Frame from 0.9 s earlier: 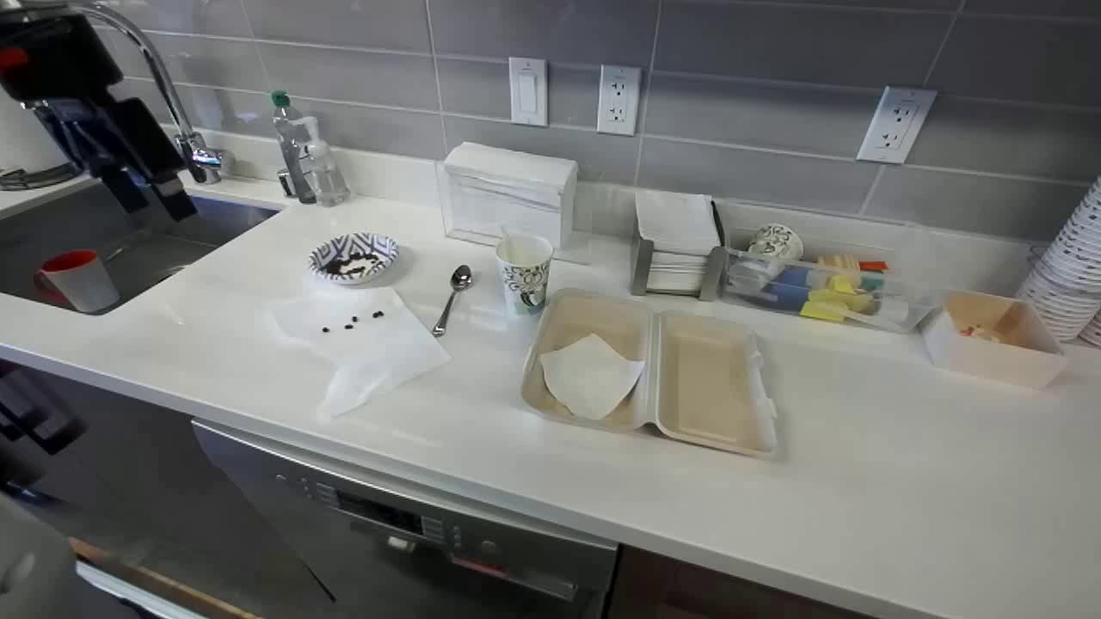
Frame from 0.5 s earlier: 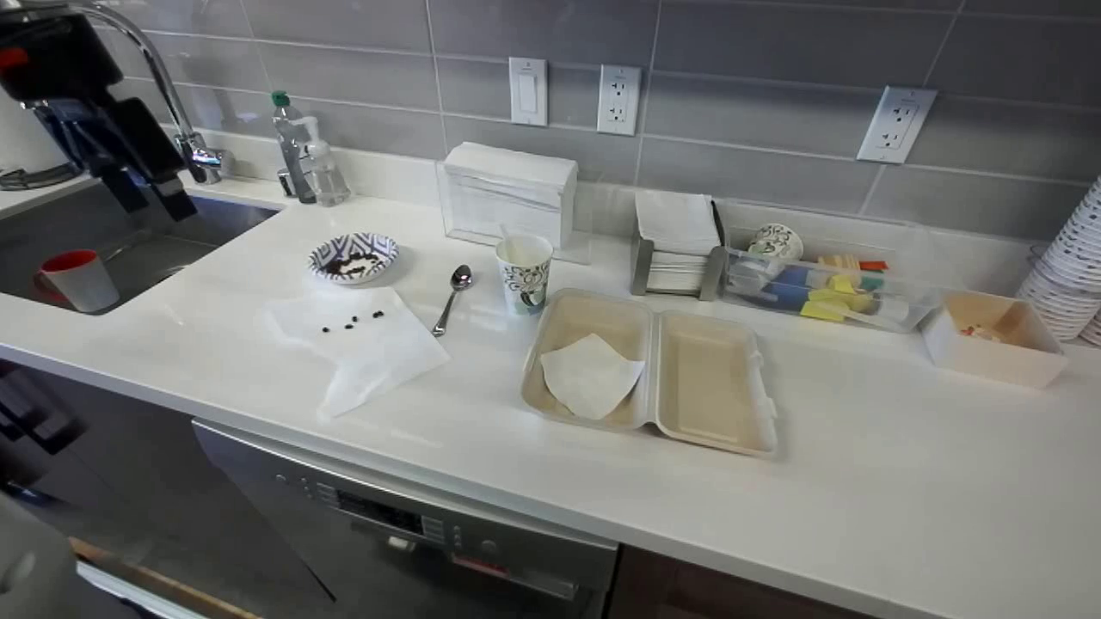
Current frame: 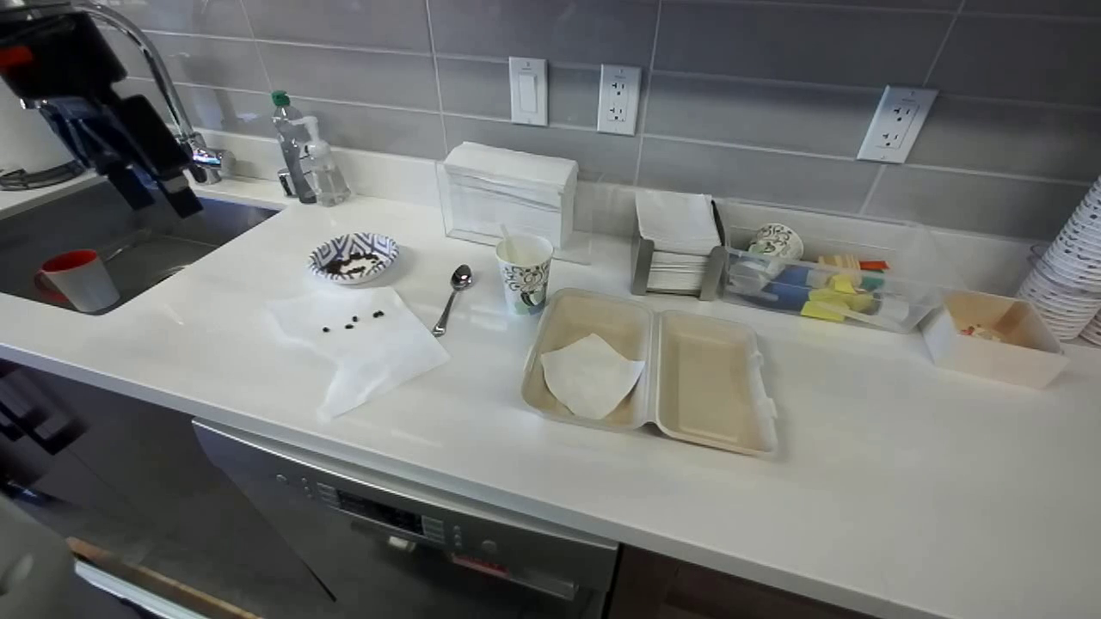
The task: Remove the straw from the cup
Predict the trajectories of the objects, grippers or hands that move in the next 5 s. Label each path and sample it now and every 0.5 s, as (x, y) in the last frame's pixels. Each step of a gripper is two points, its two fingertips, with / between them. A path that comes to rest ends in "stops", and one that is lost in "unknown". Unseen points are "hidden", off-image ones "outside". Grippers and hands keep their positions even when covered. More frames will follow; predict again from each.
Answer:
white plastic straw: (516, 267) (516, 267) (516, 267) (516, 267) (516, 267) (516, 267) (516, 267) (516, 267) (519, 262) (519, 249) (499, 229)
gripper: (196, 214)/(151, 209) (320, 208)/(279, 198) (449, 210)/(406, 206) (483, 191)/(441, 191) (499, 198)/(462, 198) (512, 216)/(475, 216) (517, 226)/(492, 226) (516, 232)/(497, 232) (512, 232)/(507, 232) (510, 214)/(509, 214) (493, 160)/(491, 160)

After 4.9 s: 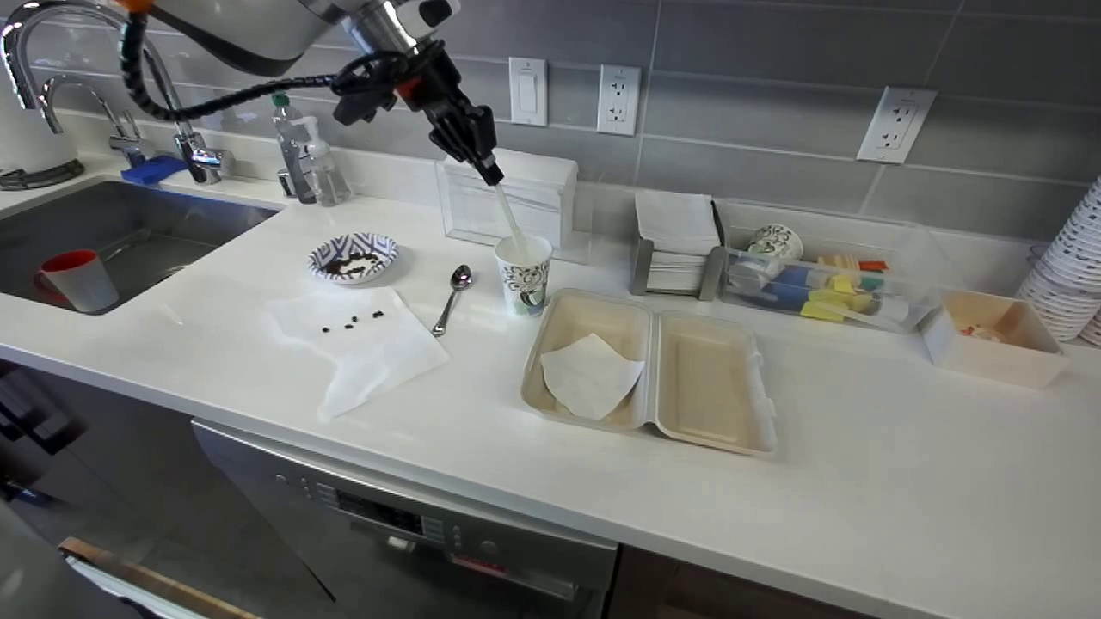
white plastic straw: (513, 225) (463, 239) (414, 254) (376, 264) (389, 267) (435, 302) (467, 323) (478, 324) (479, 335) (478, 347) (478, 347)
gripper: (499, 181)/(498, 181) (461, 126)/(460, 127) (391, 162)/(390, 164) (363, 211)/(363, 212) (371, 210)/(371, 211) (426, 247)/(426, 248) (458, 275)/(458, 276) (467, 279)/(467, 279) (470, 279)/(466, 280) (467, 281)/(460, 283) (447, 232)/(436, 232)

